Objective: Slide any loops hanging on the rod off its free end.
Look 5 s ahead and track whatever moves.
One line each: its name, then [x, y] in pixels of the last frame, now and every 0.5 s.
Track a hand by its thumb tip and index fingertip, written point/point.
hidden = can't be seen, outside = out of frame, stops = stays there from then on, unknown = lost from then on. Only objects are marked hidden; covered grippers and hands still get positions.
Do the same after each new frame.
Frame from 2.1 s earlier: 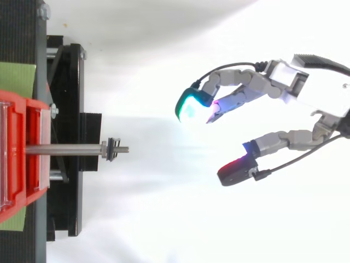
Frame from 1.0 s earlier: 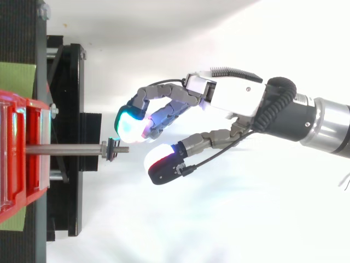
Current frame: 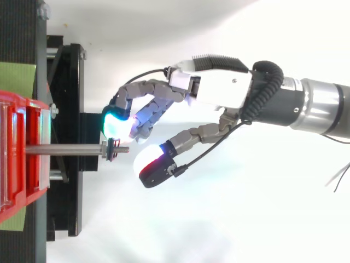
black rectangular loop: [109, 150] [109, 150] [109, 150] [109, 150] [109, 150] [109, 150] [109, 150] [106, 152] [104, 154] [105, 159] [107, 164]
black rectangular loop: [112, 150] [112, 150] [112, 150] [112, 150] [112, 150] [112, 150] [112, 150] [109, 152] [107, 154] [108, 159] [109, 165]
black rectangular loop: [116, 148] [116, 148] [116, 148] [116, 148] [116, 148] [116, 148] [115, 149] [113, 151] [111, 153] [112, 158] [113, 163]
metal rod with threaded tip: [77, 150] [77, 150] [77, 150] [77, 150] [77, 150] [77, 150] [77, 150] [76, 151] [75, 153] [76, 156] [76, 160]
robot hand with glowing fingertips: [137, 173]/[114, 141] [133, 175]/[109, 142] [130, 177]/[104, 144] [127, 179]/[98, 145] [127, 175]/[100, 142] [128, 171]/[102, 138] [127, 169]/[102, 136] [120, 172]/[94, 138] [116, 175]/[89, 140] [117, 181]/[90, 148] [120, 188]/[91, 155]

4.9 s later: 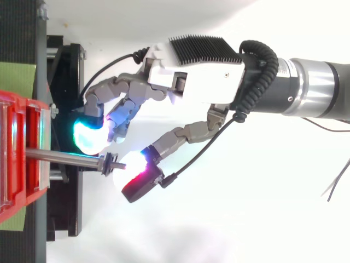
black rectangular loop: [107, 164] [107, 164] [107, 164] [107, 164] [107, 164] [108, 164] [116, 170] [135, 174] [156, 173] [177, 165] [179, 161]
black rectangular loop: [109, 164] [109, 165] [109, 165] [109, 165] [110, 165] [110, 164] [119, 172] [138, 175] [159, 175] [179, 167] [183, 163]
black rectangular loop: [113, 163] [114, 164] [113, 164] [113, 164] [114, 165] [115, 165] [125, 173] [142, 175] [163, 176] [183, 167] [186, 165]
robot hand with glowing fingertips: [118, 187]/[90, 153] [124, 191]/[95, 159] [122, 193]/[92, 162] [119, 195]/[94, 168] [118, 194]/[98, 173] [116, 192]/[102, 178] [130, 201]/[116, 188] [146, 200]/[132, 187] [169, 200]/[155, 186] [188, 197]/[173, 181] [192, 198]/[176, 180]

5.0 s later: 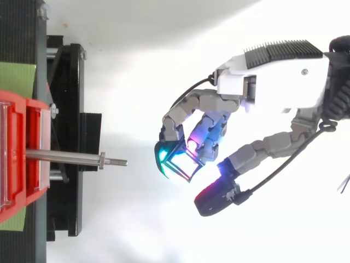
black rectangular loop: [179, 161] [182, 160] [183, 160] [184, 158] [188, 157] [196, 156] [204, 155] [217, 151] [220, 148] [221, 146] [227, 144]
black rectangular loop: [183, 163] [187, 163] [187, 163] [188, 162] [192, 160] [201, 160] [210, 160] [222, 159] [227, 160] [180, 158] [168, 157]
black rectangular loop: [186, 165] [191, 165] [191, 165] [192, 164] [195, 162] [203, 162] [213, 162] [225, 163] [229, 163] [192, 164] [183, 165]
robot hand with glowing fingertips: [192, 198]/[176, 180] [200, 202]/[179, 180] [197, 200]/[180, 180] [194, 196]/[181, 179] [196, 193]/[185, 179] [204, 193]/[192, 178] [214, 194]/[201, 178] [223, 195]/[208, 178] [226, 196]/[208, 177] [216, 185]/[208, 176] [219, 180]/[214, 174]

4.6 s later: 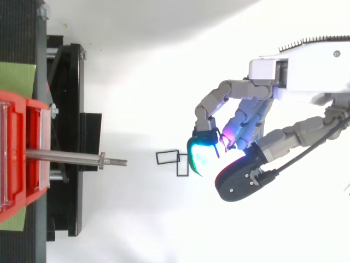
black rectangular loop: [221, 146] [228, 143] [236, 141] [245, 138] [254, 135] [264, 133] [256, 135] [248, 137] stops
robot hand with glowing fingertips: [213, 182]/[208, 175] [220, 179]/[215, 174] [226, 176]/[222, 173] [235, 174]/[230, 169] [243, 172]/[238, 166] [252, 169]/[246, 163] [244, 175]/[236, 168] [237, 181]/[226, 172] stops

